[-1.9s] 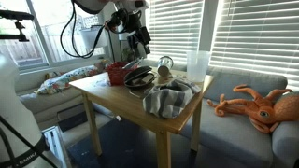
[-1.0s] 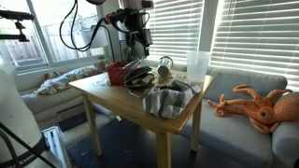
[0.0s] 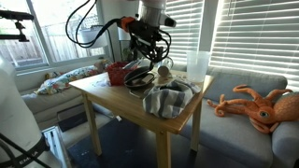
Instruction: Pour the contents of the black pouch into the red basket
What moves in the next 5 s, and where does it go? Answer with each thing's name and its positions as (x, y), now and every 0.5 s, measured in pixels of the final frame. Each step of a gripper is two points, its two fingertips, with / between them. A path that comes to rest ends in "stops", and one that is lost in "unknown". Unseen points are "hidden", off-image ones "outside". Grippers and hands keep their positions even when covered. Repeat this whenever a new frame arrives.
black zippered pouch: (139, 77) (139, 77) (139, 77) (140, 76) (140, 74) (141, 72) (138, 64) (133, 54) (128, 43) (119, 41) (111, 41)
light wooden block: (147, 78) (147, 78) (147, 78) (148, 77) (149, 74) (150, 72) (147, 64) (141, 55) (136, 45) (127, 43) (119, 44)
brown wooden block: (137, 82) (137, 82) (137, 82) (139, 80) (140, 78) (142, 75) (139, 68) (133, 58) (128, 48) (119, 45) (112, 46)
gripper: (150, 69)/(136, 61) (148, 74)/(134, 63) (148, 76)/(138, 67) (144, 70)/(141, 68) (142, 66)/(142, 66) (141, 61)/(141, 61) (141, 52)/(140, 52) (136, 39)/(136, 39) (128, 29)/(128, 29) (119, 27)/(119, 27) (112, 28)/(112, 27)

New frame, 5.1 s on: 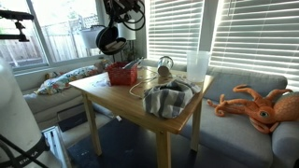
black zippered pouch: (110, 41) (110, 41) (114, 40) (116, 40) (118, 44) (120, 53) (121, 57) stops
light wooden block: (118, 44) (118, 45) (121, 45) (123, 45) (124, 49) (125, 58) (126, 61) stops
brown wooden block: (111, 46) (112, 45) (115, 45) (118, 45) (119, 49) (120, 58) (120, 61) stops
gripper: (111, 28)/(111, 28) (111, 30)/(111, 29) (114, 26)/(114, 26) (117, 28)/(117, 28) (118, 32)/(118, 31) (121, 43)/(121, 42) (125, 49)/(124, 44) (131, 53)/(125, 39) (134, 50)/(124, 34) (133, 54)/(126, 44) (129, 59)/(123, 51)

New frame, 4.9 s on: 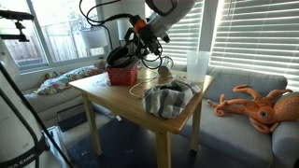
black zippered pouch: (121, 57) (120, 57) (119, 57) (119, 57) (118, 57) (116, 56) (123, 52) (127, 49) (136, 42) (128, 32) (124, 32)
gripper: (130, 59)/(123, 50) (127, 61)/(122, 55) (127, 63)/(122, 57) (126, 67)/(121, 61) (124, 67)/(119, 62) (121, 67)/(121, 66) (129, 60)/(129, 59) (134, 56)/(134, 56) (145, 51)/(145, 51) (137, 39)/(136, 39) (132, 40)/(131, 39)

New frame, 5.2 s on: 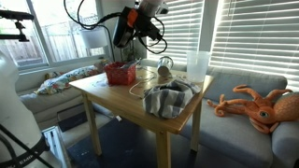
black zippered pouch: (123, 33) (120, 26) (116, 17) (114, 13) (113, 12) (113, 11) (113, 10) (121, 15) (136, 23) (152, 38) (159, 59)
light wooden block: hidden hidden hidden (120, 58) (121, 60) (122, 63) stops
gripper: (132, 40)/(131, 40) (130, 34)/(129, 34) (124, 25)/(123, 25) (122, 22)/(121, 21) (123, 22)/(122, 21) (122, 19)/(121, 19) (120, 19)/(120, 18) (130, 26)/(129, 26) (144, 27)/(144, 27) (164, 41)/(163, 41) (172, 69)/(171, 69)

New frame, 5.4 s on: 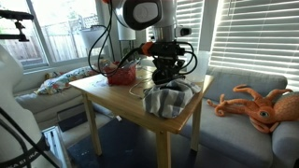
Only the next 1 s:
gripper: (172, 81)/(167, 80) (167, 65)/(153, 63) (152, 56)/(135, 54)

